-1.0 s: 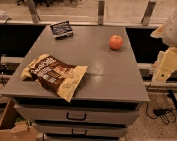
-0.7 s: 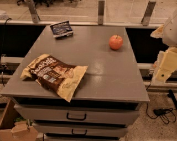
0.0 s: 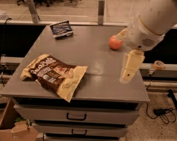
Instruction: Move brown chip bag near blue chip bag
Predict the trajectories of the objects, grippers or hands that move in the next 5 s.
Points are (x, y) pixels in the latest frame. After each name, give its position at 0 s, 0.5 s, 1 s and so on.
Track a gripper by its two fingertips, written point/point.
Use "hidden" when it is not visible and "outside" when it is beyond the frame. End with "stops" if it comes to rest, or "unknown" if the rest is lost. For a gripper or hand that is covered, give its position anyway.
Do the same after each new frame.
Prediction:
brown chip bag: (54, 75) (54, 75) (54, 75) (54, 75) (54, 75) (53, 74) (52, 72) (52, 68) (55, 65) (65, 44) (70, 36)
robot gripper: (123, 82)/(115, 37) (99, 88)/(90, 46) (77, 96)/(71, 53) (67, 95)/(63, 60) (56, 95)/(55, 66) (50, 92)/(50, 71) (52, 86)/(52, 73) (53, 80)/(54, 73) (55, 76)/(56, 69) (62, 52)/(63, 46) (65, 41)/(67, 35)

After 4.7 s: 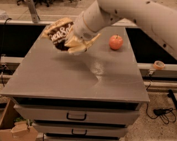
brown chip bag: (69, 37) (71, 35) (74, 30) (78, 23) (82, 21) (87, 21) (89, 25) (88, 26) stops
robot gripper: (65, 45)/(66, 38) (65, 40)/(67, 33) (68, 32)/(70, 26) (72, 24)/(74, 18) (76, 21)/(78, 15) (80, 20)/(82, 15) (82, 26)/(84, 20) (81, 28)/(83, 23) (79, 34)/(83, 21) (77, 36)/(83, 12) (81, 27)/(87, 4)

